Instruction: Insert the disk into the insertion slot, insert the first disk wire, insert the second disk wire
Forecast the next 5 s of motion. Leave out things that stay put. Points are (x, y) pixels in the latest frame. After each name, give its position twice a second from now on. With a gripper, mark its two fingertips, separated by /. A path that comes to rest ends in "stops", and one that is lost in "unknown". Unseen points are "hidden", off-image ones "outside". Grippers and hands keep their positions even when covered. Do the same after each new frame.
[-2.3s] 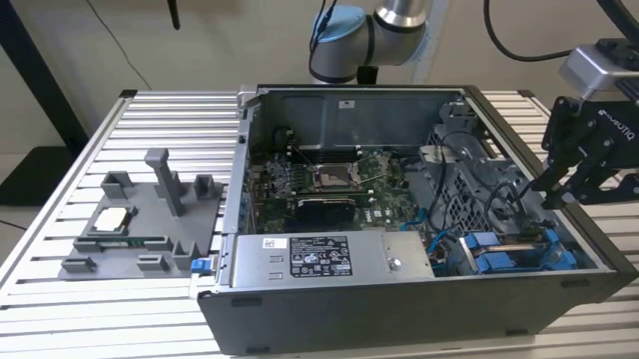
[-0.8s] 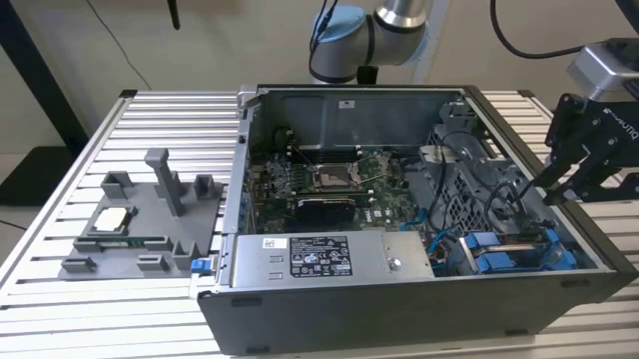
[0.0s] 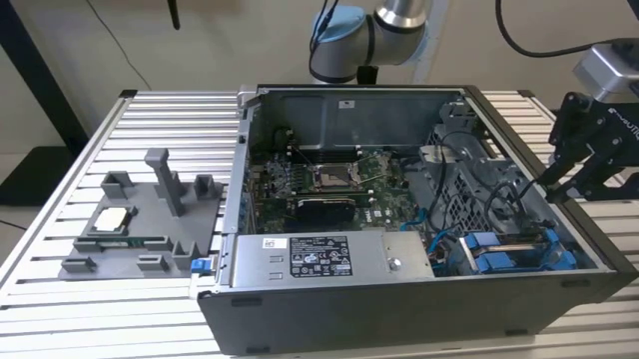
black disk cable: (525, 189) (525, 189) (525, 189) (524, 188) (522, 187) (521, 186) (519, 185) (518, 184) (516, 184) (509, 184) (505, 186)
gripper: (545, 183)/(555, 199) (547, 183)/(557, 200) (557, 184)/(567, 201) (558, 184)/(567, 201) (553, 185)/(562, 202) (546, 178)/(553, 194) (546, 178)/(550, 188) (547, 181)/(549, 185) (544, 181)/(546, 186) (533, 182)/(535, 186) (529, 186)/(531, 191)

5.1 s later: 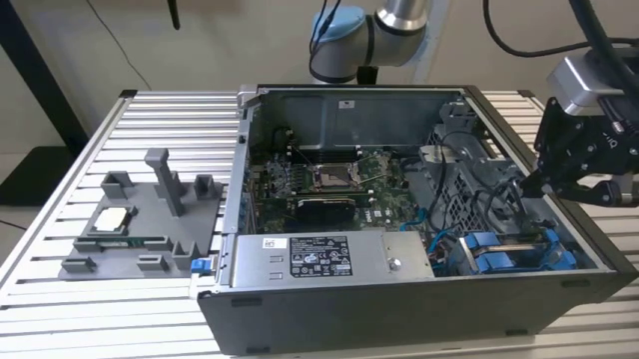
black disk cable: (504, 186) (498, 189) (494, 191) stops
gripper: (529, 188)/(531, 193) (519, 191)/(521, 195) (511, 195)/(513, 200) (511, 205)/(513, 209) (511, 205)/(513, 210) (511, 205)/(514, 210) (512, 207)/(515, 212) (512, 208)/(515, 212) (512, 208)/(515, 213) (511, 213)/(514, 217) (510, 217)/(513, 221)

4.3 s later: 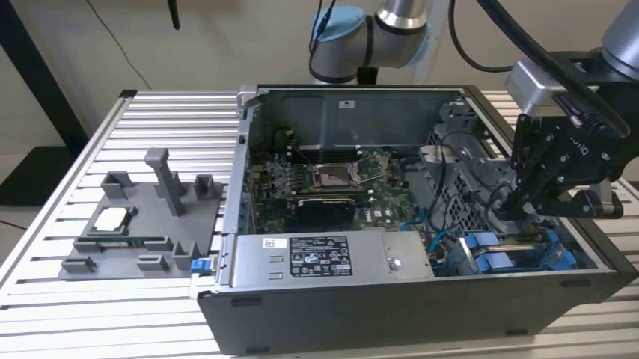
gripper: (512, 211)/(514, 215) (511, 215)/(513, 220) (509, 219)/(512, 223) (509, 222)/(511, 226) (509, 222)/(511, 226) (509, 222)/(511, 227) (508, 223)/(511, 227) (508, 224)/(511, 228) (510, 225)/(512, 230) (514, 226)/(516, 231) (515, 227)/(517, 231)

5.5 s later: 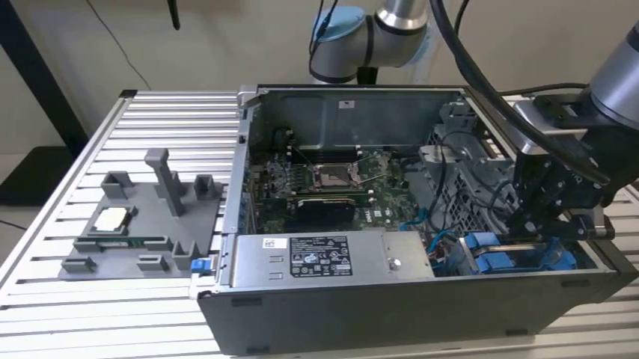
gripper: (516, 227)/(518, 231) (514, 229)/(517, 234) (515, 223)/(521, 233) (523, 212)/(529, 223) (527, 212)/(533, 222) (532, 208)/(539, 218) (539, 198)/(546, 209) (544, 191)/(551, 201) (549, 185)/(556, 195) (552, 180)/(559, 191) (553, 179)/(560, 190)

